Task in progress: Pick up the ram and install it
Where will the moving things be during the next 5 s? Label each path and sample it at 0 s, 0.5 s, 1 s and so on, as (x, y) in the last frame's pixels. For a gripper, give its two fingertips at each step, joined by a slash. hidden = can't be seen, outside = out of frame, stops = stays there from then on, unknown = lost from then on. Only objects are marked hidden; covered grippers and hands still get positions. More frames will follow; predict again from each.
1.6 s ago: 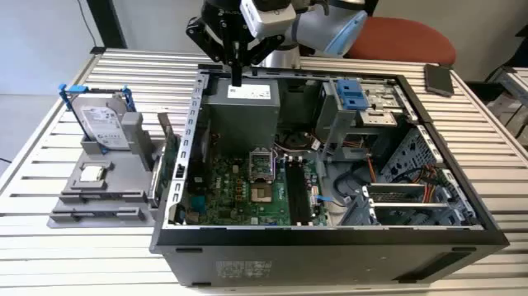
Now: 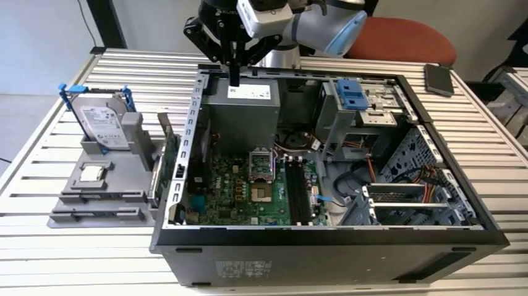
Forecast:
gripper: (236, 83)/(236, 83) (232, 82)/(232, 82) (225, 82)/(225, 82) (217, 82)/(217, 82) (211, 82)/(211, 82) (204, 82)/(204, 82) (197, 81)/(197, 81) (190, 81)/(190, 81) (184, 81)/(184, 81) (178, 81)/(178, 81) (171, 81)/(171, 81)

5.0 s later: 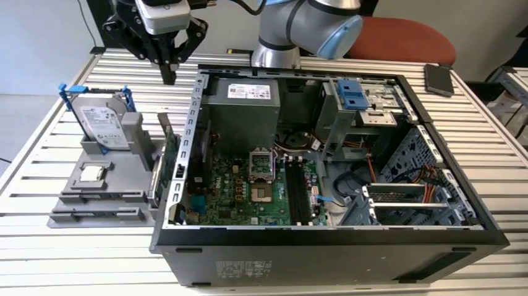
gripper: (171, 81)/(171, 81) (166, 80)/(166, 80) (160, 80)/(160, 80) (154, 80)/(154, 80) (147, 80)/(147, 80) (142, 80)/(142, 80) (137, 80)/(137, 80) (132, 80)/(132, 80) (125, 79)/(125, 79) (117, 79)/(117, 79) (110, 79)/(110, 79)

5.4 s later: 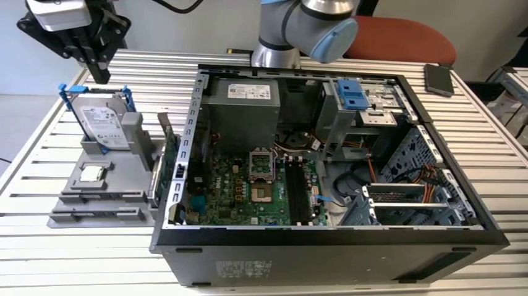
gripper: (104, 79)/(104, 79) (96, 79)/(96, 79) (89, 79)/(89, 79) (82, 78)/(82, 78) (80, 78)/(80, 78) (80, 79)/(80, 79) (78, 82)/(78, 82) (75, 86)/(75, 86) (72, 91)/(72, 91) (69, 96)/(69, 96) (65, 101)/(65, 101)

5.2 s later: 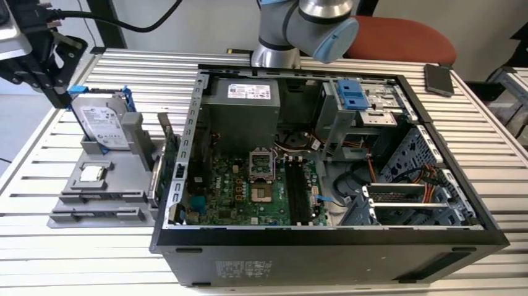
gripper: (64, 103)/(64, 103) (60, 108)/(60, 108) (57, 112)/(57, 112) (54, 116)/(54, 116) (52, 119)/(52, 119) (50, 122)/(50, 122) (49, 124)/(49, 124) stops

